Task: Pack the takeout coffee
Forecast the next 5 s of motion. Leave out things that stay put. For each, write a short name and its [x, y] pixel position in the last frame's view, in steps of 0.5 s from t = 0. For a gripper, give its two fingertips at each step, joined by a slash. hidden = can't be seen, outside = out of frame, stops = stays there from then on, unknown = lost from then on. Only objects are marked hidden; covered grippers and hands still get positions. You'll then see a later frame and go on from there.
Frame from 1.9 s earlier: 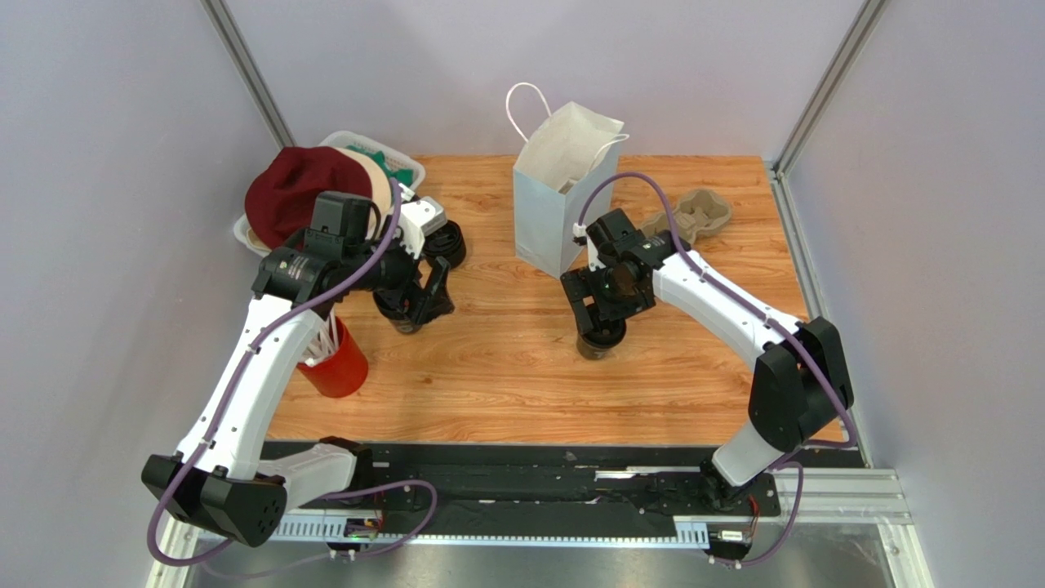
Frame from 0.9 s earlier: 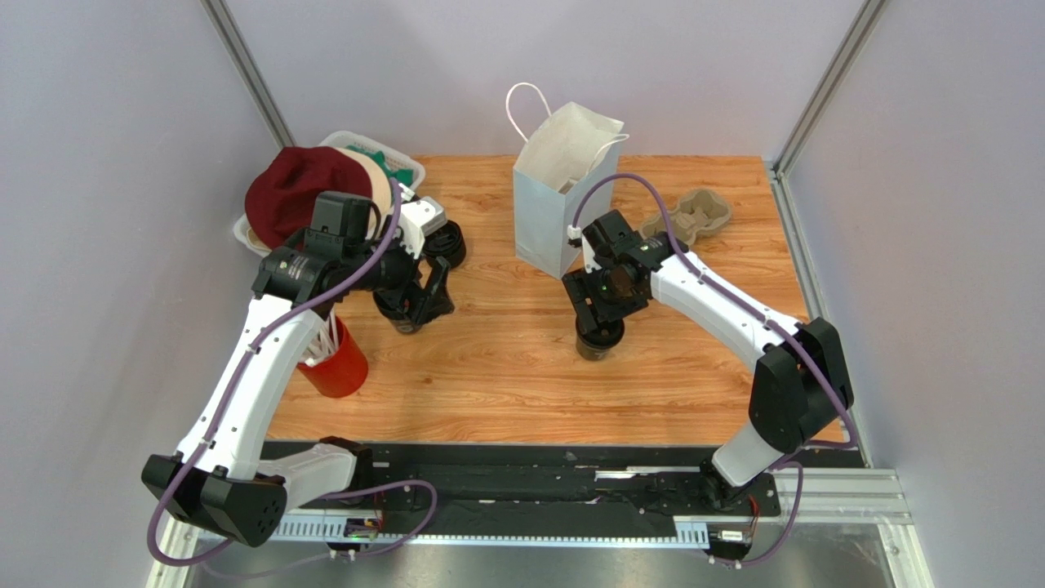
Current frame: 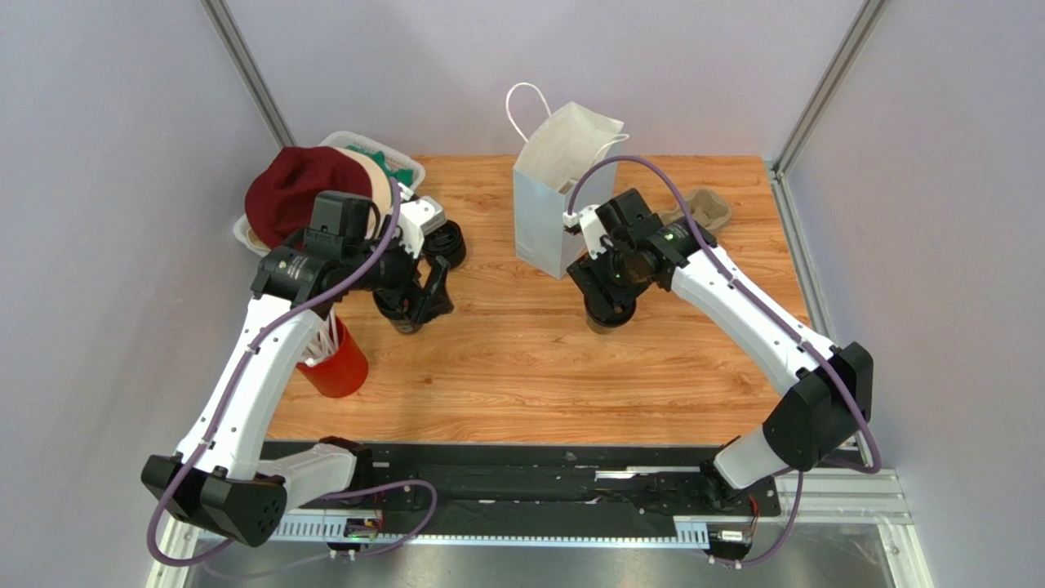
white paper bag: [565, 189] [565, 189] [565, 189] [565, 189] [565, 189] [565, 189] [565, 189] [573, 193] [576, 227] [576, 267] [567, 288]
coffee cup with black lid: [609, 310] [607, 336] [606, 344] [612, 294] [657, 249] [696, 232] [700, 233] [696, 208] [689, 183] [675, 175] [636, 195]
robot's left gripper: [421, 277]/[452, 306] [420, 274]/[452, 303] [420, 277]/[451, 306] [438, 186]/[475, 215] [532, 179]/[555, 220] [565, 171]/[581, 215] [574, 190]/[581, 211] [578, 202]/[579, 205] [568, 223]/[569, 226] [559, 283]/[560, 286] [556, 294]/[556, 296]
robot's right gripper: [596, 311]/[624, 289] [597, 336]/[621, 312] [595, 347]/[618, 324] [604, 294]/[630, 265] [661, 266]/[698, 235] [704, 260]/[750, 232] [700, 260]/[745, 232] [696, 237]/[742, 209] [694, 201]/[742, 176] [672, 198]/[717, 173] [636, 212]/[674, 188]

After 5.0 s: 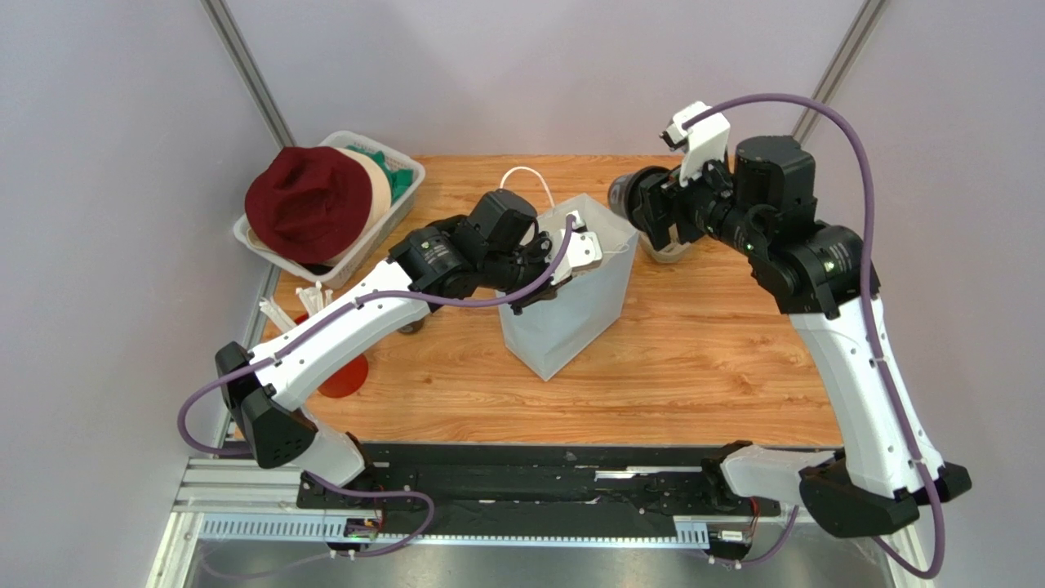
coffee cup with black lid: [637, 194] [608, 217] [599, 236] [593, 244] [588, 252] [586, 258] [586, 261] stops
robot's left gripper: [556, 294]/[556, 296] [554, 303]/[555, 305] [555, 310]/[556, 313] [555, 316]/[556, 319] [553, 312]/[553, 315] [551, 308]/[552, 311] [546, 273]/[557, 314] [531, 224]/[550, 265] [533, 214]/[553, 248] [527, 199]/[547, 226] [520, 199]/[541, 223]
robot's right gripper: [639, 211]/[678, 187] [607, 225]/[639, 202] [592, 246]/[620, 226] [581, 265]/[609, 245] [590, 275]/[619, 252] [590, 282]/[618, 259] [590, 286]/[617, 264] [589, 289]/[616, 266] [589, 291]/[616, 268] stops

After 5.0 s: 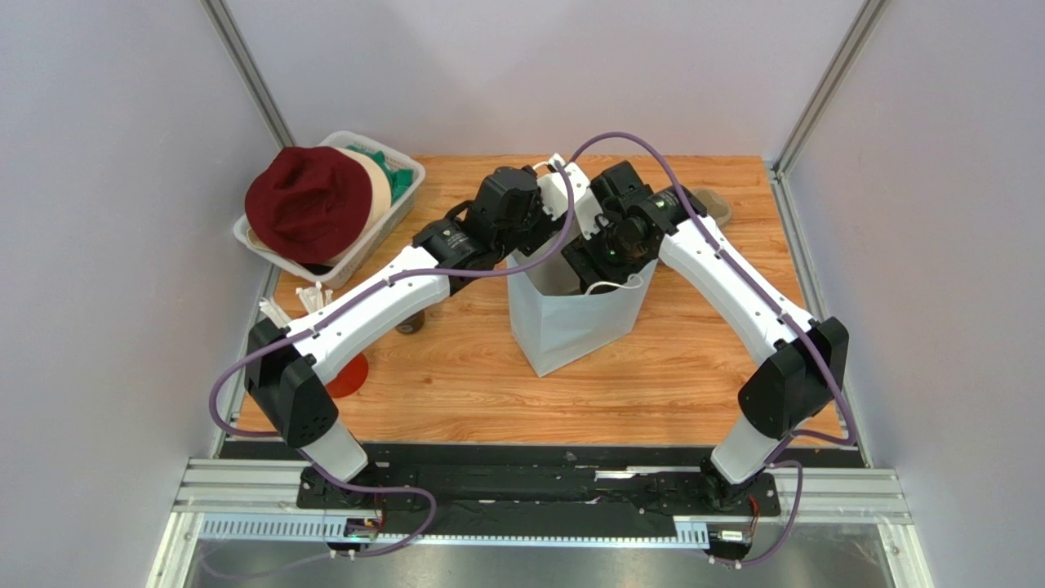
white paper bag: [578, 289] [577, 289] [576, 289] [575, 289] [575, 289] [575, 289] [577, 289] [578, 289] [578, 289] [552, 289] [533, 289]
coffee cup with black lid: [586, 268] [584, 273] [581, 281] [578, 288] [576, 294] hidden [575, 301] [575, 301] [575, 301] [553, 300] [538, 301]
robot's left gripper: [520, 199]/[541, 223] [516, 203]/[538, 223] [515, 205]/[537, 225] [513, 208]/[536, 228] [513, 209]/[535, 229] [513, 209]/[536, 229] [514, 207]/[536, 227] [521, 196]/[545, 217] [540, 167]/[571, 198] [480, 216]/[510, 249] [406, 205]/[447, 237]
robot's right gripper: [593, 297]/[619, 274] [591, 304]/[617, 281] [587, 309]/[612, 287] [580, 309]/[605, 287] [579, 308]/[603, 286] [583, 308]/[607, 285] [583, 301]/[613, 273] [579, 284]/[615, 251] [596, 251]/[637, 215] [653, 209]/[705, 181] [655, 229]/[704, 213]

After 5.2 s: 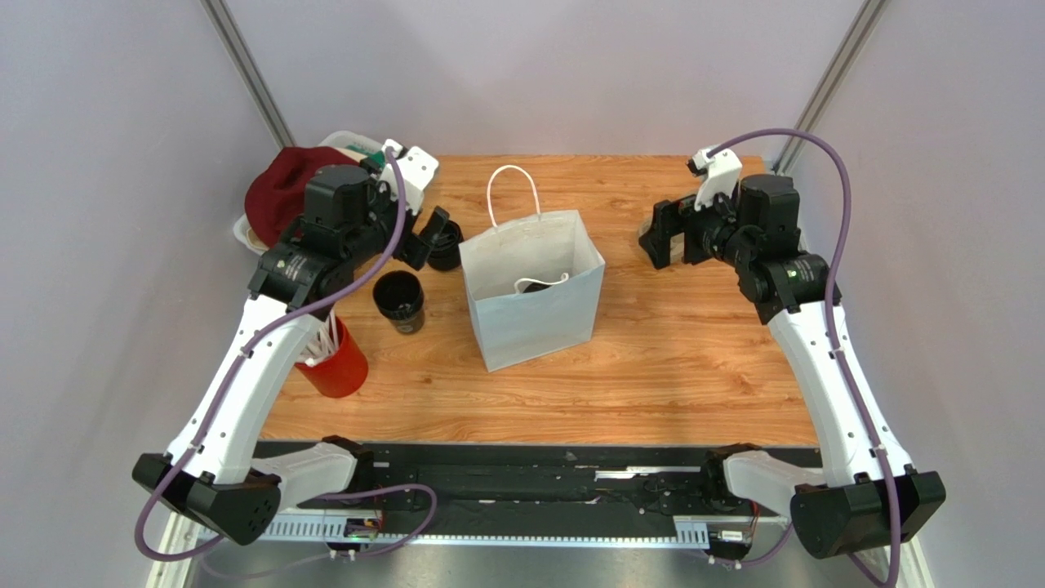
white paper bag: [532, 289] [532, 289] [532, 289] [538, 290] [565, 294] [578, 299] stops
coffee cup with black lid: [537, 302] [537, 302] [537, 302] [542, 303] [567, 307] [580, 310] stops
robot's left gripper: [393, 203]/[436, 233] [337, 215]/[387, 239] [300, 272]/[355, 290] [296, 276]/[351, 293] [294, 277]/[350, 294] [291, 278]/[347, 293] [287, 285]/[339, 299] [299, 300]/[339, 314] [302, 321]/[334, 330] [290, 328]/[311, 333] [298, 333]/[304, 334]
robot's right gripper: [642, 239]/[686, 222] [597, 237]/[624, 222] [584, 240]/[593, 235] [597, 236]/[597, 236] [630, 243]/[630, 243] [631, 260]/[643, 255] [637, 235]/[674, 220] [630, 252]/[663, 235] [642, 243]/[677, 229] stops

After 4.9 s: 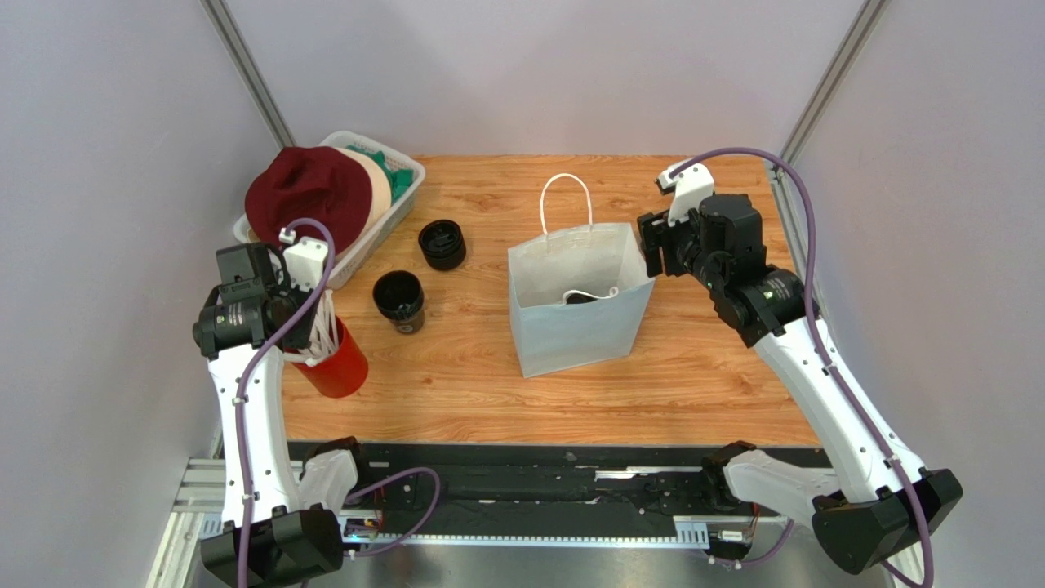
white wrapped straw: [309, 323] [309, 323] [307, 322] [303, 319] [299, 315] [295, 310] [331, 288] [423, 243] [486, 232] [513, 244] [526, 258]
robot's left gripper: [294, 330]/[306, 333] [301, 334]/[301, 334] [296, 318]/[296, 318] [279, 304]/[279, 304] [266, 298]/[266, 298] [257, 288]/[257, 288] [279, 275]/[279, 275] [364, 233]/[364, 233] [440, 218]/[440, 218] [474, 225]/[474, 225] [502, 239]/[502, 239]
robot's right gripper: [644, 244]/[679, 231] [645, 244]/[680, 230] [650, 242]/[685, 230] [655, 240]/[691, 229] [656, 239]/[692, 228] [658, 239]/[693, 228] [665, 234]/[703, 225] [679, 232]/[735, 225] [698, 228]/[755, 227] stops

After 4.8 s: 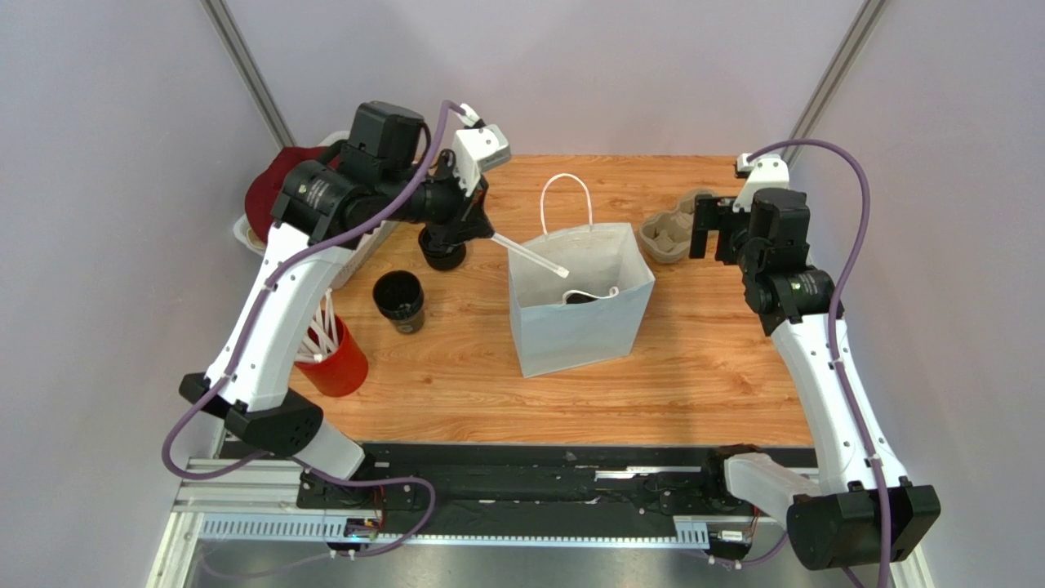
white wrapped straw: [524, 253] [529, 266] [539, 281] [544, 287] hidden hidden hidden hidden hidden hidden hidden
robot's left gripper: [494, 233]/[494, 233] [508, 245]/[508, 245] [531, 262]/[531, 262] [541, 269]/[543, 272] [538, 251]/[547, 269] [518, 230]/[530, 254] [514, 232]/[519, 244] [516, 235]/[521, 249] [515, 241]/[515, 242] [523, 235]/[523, 235] [530, 225]/[530, 225]

